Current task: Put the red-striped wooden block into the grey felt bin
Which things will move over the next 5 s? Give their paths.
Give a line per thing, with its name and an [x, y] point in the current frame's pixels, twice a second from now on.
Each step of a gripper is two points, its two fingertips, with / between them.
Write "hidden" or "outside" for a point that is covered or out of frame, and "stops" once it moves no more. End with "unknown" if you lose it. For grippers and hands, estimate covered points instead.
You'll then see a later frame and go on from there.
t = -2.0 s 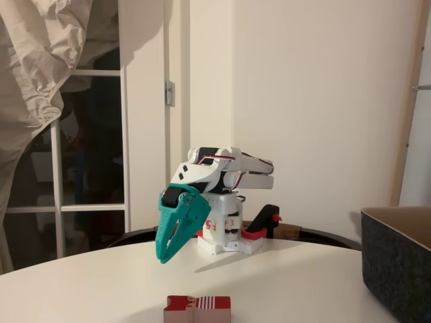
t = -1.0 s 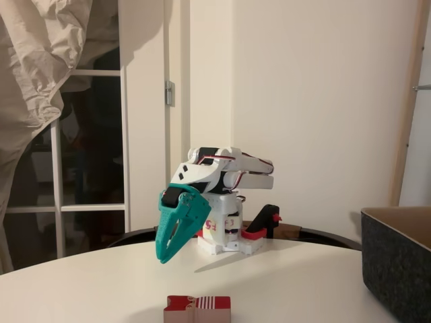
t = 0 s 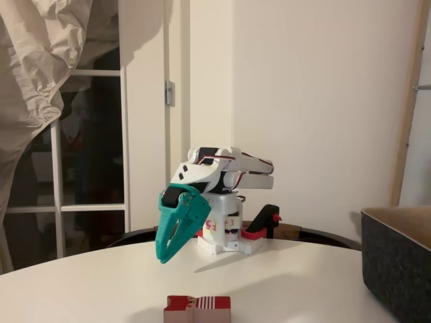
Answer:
gripper: [134, 223]/[134, 223] [134, 223]/[134, 223] [134, 223]/[134, 223] [134, 215]/[132, 214] [136, 131]/[132, 127] [190, 80]/[177, 74] [211, 181]/[182, 162] [220, 243]/[193, 236] [223, 251]/[188, 245] [220, 282]/[180, 280] [225, 314]/[185, 316]

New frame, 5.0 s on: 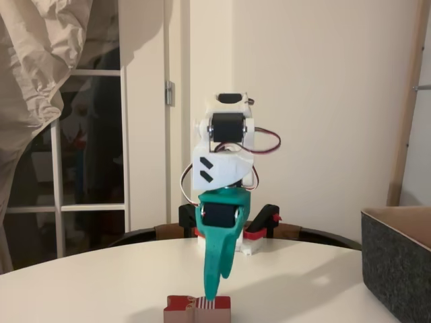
gripper: [225, 314]/[185, 316] [189, 312]/[140, 310] [177, 318]/[126, 315] [170, 318]/[119, 314] [172, 314]/[122, 313] [187, 319]/[139, 320] outside outside outside outside outside

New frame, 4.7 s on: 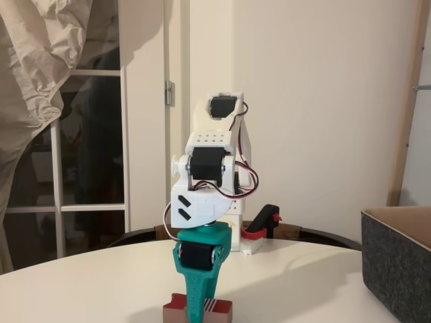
red-striped wooden block: [198, 312] [194, 309] [187, 293] [182, 258] [217, 220] [304, 187] [378, 171] [424, 187] [430, 221] hidden hidden
gripper: outside outside outside [163, 260]/[148, 253] [220, 184]/[207, 173] [343, 140]/[336, 127] outside outside outside outside outside

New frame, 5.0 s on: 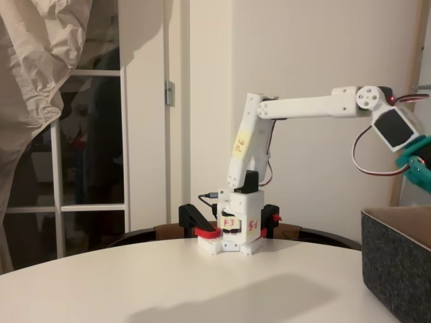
gripper: outside outside outside [345, 115]/[338, 93] [97, 108]/[76, 90] [103, 206]/[87, 196] [111, 190]/[100, 178] [123, 154]/[123, 153] [122, 195]/[122, 195] [122, 214]/[122, 214] [122, 216]/[120, 213]

